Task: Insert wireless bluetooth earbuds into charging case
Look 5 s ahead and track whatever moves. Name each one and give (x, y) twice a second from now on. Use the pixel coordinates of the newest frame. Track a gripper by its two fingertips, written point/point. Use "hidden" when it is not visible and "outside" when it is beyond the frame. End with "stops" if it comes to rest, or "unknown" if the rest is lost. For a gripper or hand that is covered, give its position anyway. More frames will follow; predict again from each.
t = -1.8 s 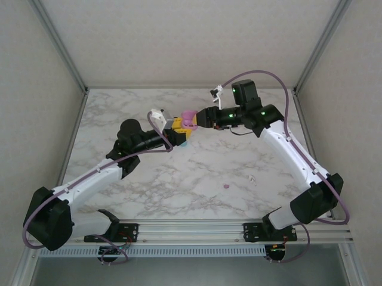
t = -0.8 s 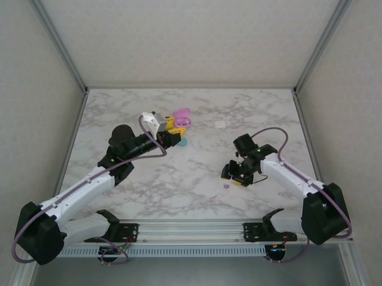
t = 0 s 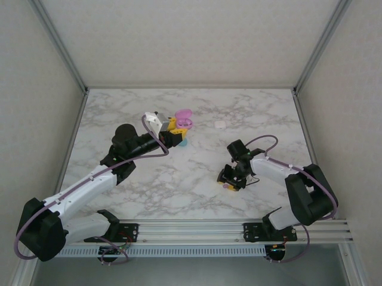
purple earbud: (226, 186) (223, 185) (218, 183) (216, 183) (214, 182) (210, 180) stops
robot's right gripper: (219, 183)/(227, 187) (218, 181)/(224, 184) (213, 179)/(220, 182) (210, 179)/(217, 182) (209, 181)/(216, 184) (206, 177)/(212, 179) (204, 174)/(210, 176) (205, 178)/(211, 179) stops

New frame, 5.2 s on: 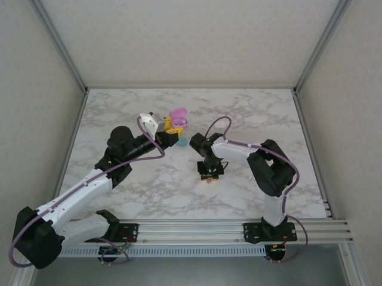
purple charging case: (179, 119) (179, 119) (185, 122) (190, 124) stops
purple earbud: (208, 181) (208, 165) (198, 142) (190, 123) (189, 125) stops
robot's left gripper: (176, 120)/(181, 127) (177, 120)/(181, 126) (184, 122)/(188, 128) (188, 125)/(192, 131) (189, 124)/(193, 130) (189, 124)/(193, 130) (189, 124)/(193, 130) (189, 124)/(193, 130) (189, 124)/(193, 130) (188, 123)/(192, 130) (186, 122)/(190, 129)
robot's right gripper: (205, 180)/(209, 179) (205, 161)/(208, 162) (200, 122)/(202, 123) (188, 119)/(190, 120) (185, 119)/(187, 120) (184, 120)/(186, 121) (184, 121)/(188, 122) (184, 121)/(188, 122) (184, 120)/(190, 122) (185, 118)/(192, 119) (205, 112)/(215, 113)

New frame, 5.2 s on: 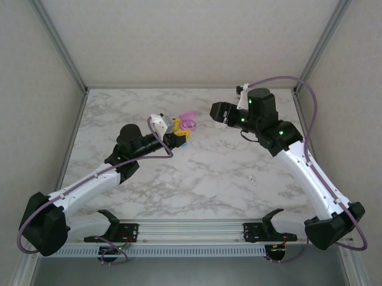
purple charging case: (188, 122) (188, 123) (187, 123) (189, 123) (189, 120) (190, 119) (191, 118) (193, 120) (197, 135) (197, 142) (196, 142)
robot's left gripper: (186, 123)/(190, 129) (185, 125)/(189, 131) (185, 124)/(189, 130) (186, 121)/(190, 128) (188, 118)/(192, 125) (188, 118)/(192, 124) (187, 118)/(193, 127) (182, 119)/(190, 130) (158, 113)/(173, 123) (143, 112)/(165, 119) (141, 112)/(164, 119)
robot's right gripper: (211, 108)/(223, 111) (197, 103)/(207, 108) (187, 108)/(197, 113) (188, 117)/(196, 122) (189, 120)/(193, 125) (190, 119)/(192, 123) (191, 118)/(192, 122) (196, 115)/(198, 118) (200, 131)/(202, 134) (197, 139)/(200, 142) (198, 141)/(204, 146)

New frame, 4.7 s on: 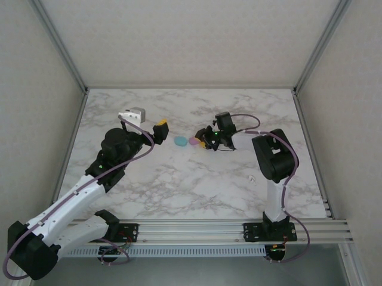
white charging case: hidden hidden (220, 125) (220, 125) (220, 125) (220, 125) (221, 135) (219, 156) (215, 168) (211, 171) (209, 171)
robot's left gripper: (142, 112)/(164, 119) (141, 112)/(164, 119) (140, 101)/(163, 106) (138, 100)/(162, 105) (137, 99)/(160, 104) stops
robot's right gripper: (195, 138)/(198, 141) (201, 142)/(211, 149) (215, 115)/(229, 118) (212, 122)/(227, 122) (212, 123)/(225, 123) (213, 124)/(224, 123) (215, 136)/(226, 136) (211, 157)/(223, 158) (210, 165)/(221, 169) (202, 169)/(215, 175) (205, 170)/(221, 170)

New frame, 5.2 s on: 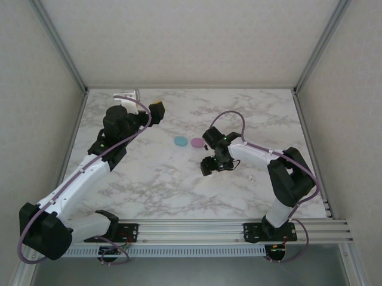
white charging case: (209, 171) hidden hidden hidden hidden (193, 130) (192, 129) (190, 126) (186, 118) (182, 109) (185, 106)
robot's left gripper: (138, 99)/(160, 101) (137, 99)/(160, 101) (137, 99)/(159, 101) (135, 100)/(157, 100) (169, 110)/(181, 115) (186, 122)/(193, 126) (191, 125)/(195, 128) (193, 126)/(195, 128) (191, 122)/(193, 124) (179, 107)/(182, 110) (185, 105)/(188, 109)
robot's right gripper: (205, 172)/(219, 168) (206, 177)/(217, 170) (206, 176)/(214, 170) (199, 157)/(206, 151) (193, 138)/(198, 129) (190, 132)/(195, 124) (189, 131)/(194, 123) (189, 132)/(194, 123) (190, 132)/(199, 119) (207, 109)/(215, 106) (195, 108)/(199, 109)

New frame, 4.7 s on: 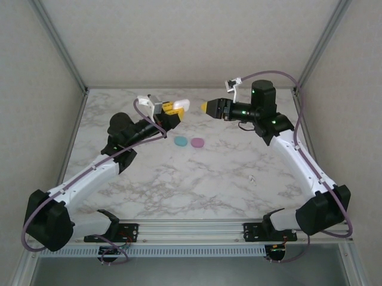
white charging case: (181, 105) (187, 106) (187, 107) (187, 108) (188, 107) (189, 108) (190, 109) (190, 104) stops
robot's left gripper: (181, 105)/(184, 108) (187, 105)/(189, 109) (188, 106)/(190, 110) (188, 107)/(190, 110) (187, 105)/(190, 108) (190, 106)/(192, 110) (191, 107)/(193, 111) (190, 104)/(193, 107) (191, 104)/(193, 108) stops
robot's right gripper: (201, 107)/(207, 107) (193, 107)/(198, 108) (193, 104)/(197, 105) (192, 99)/(197, 101) (188, 99)/(191, 109) (186, 100)/(188, 109) (187, 101)/(191, 109) (198, 107)/(208, 105) (194, 111)/(204, 108) (194, 108)/(203, 106) (194, 102)/(203, 101)

